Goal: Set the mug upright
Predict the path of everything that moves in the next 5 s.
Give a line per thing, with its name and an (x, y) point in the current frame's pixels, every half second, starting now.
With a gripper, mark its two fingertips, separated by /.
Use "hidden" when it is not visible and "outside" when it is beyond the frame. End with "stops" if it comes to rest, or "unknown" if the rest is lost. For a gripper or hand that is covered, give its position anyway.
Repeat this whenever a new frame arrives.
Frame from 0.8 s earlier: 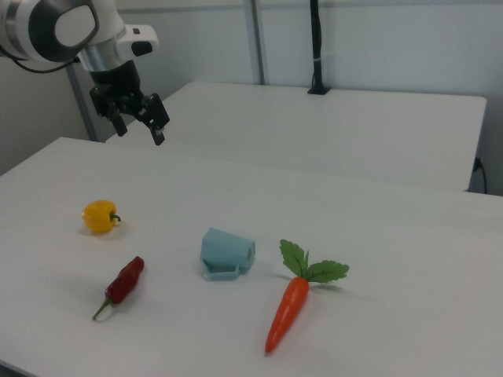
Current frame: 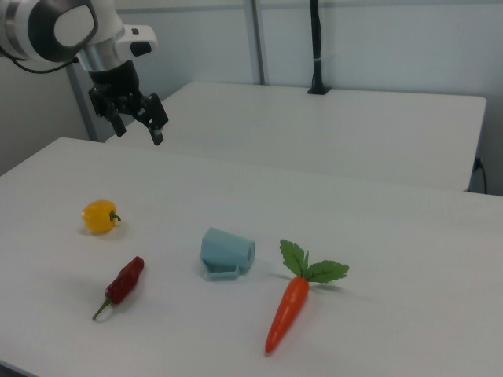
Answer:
light blue mug: (227, 253) (227, 253) (227, 253) (227, 253) (227, 253) (229, 254) (232, 255) (236, 257) (228, 247) (209, 227) (195, 216)
gripper: (161, 143)/(126, 136) (162, 144)/(127, 137) (166, 152)/(132, 149) (169, 174)/(142, 175) (187, 209)/(162, 216) (207, 230)/(184, 238) (234, 232)/(212, 242) (248, 237)/(227, 247) (249, 239)/(243, 242) (238, 232)/(236, 232) (203, 205)/(201, 205)

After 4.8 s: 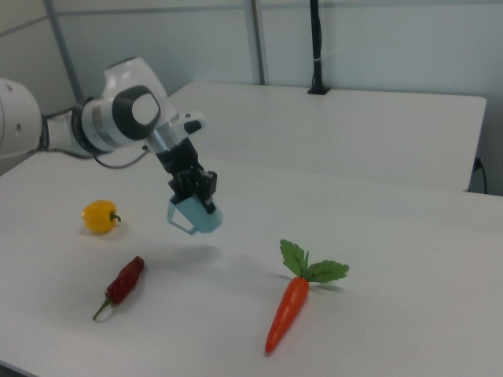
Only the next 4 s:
light blue mug: (196, 214) (193, 220) (189, 226) (185, 232) stops
gripper: (215, 213)/(213, 213) (199, 213)/(196, 213) (207, 231)/(205, 231) (210, 233)/(200, 233) (224, 218)/(188, 221) (204, 170)/(166, 169) (139, 146)/(101, 137) (140, 139)/(102, 130) (155, 138)/(116, 131)

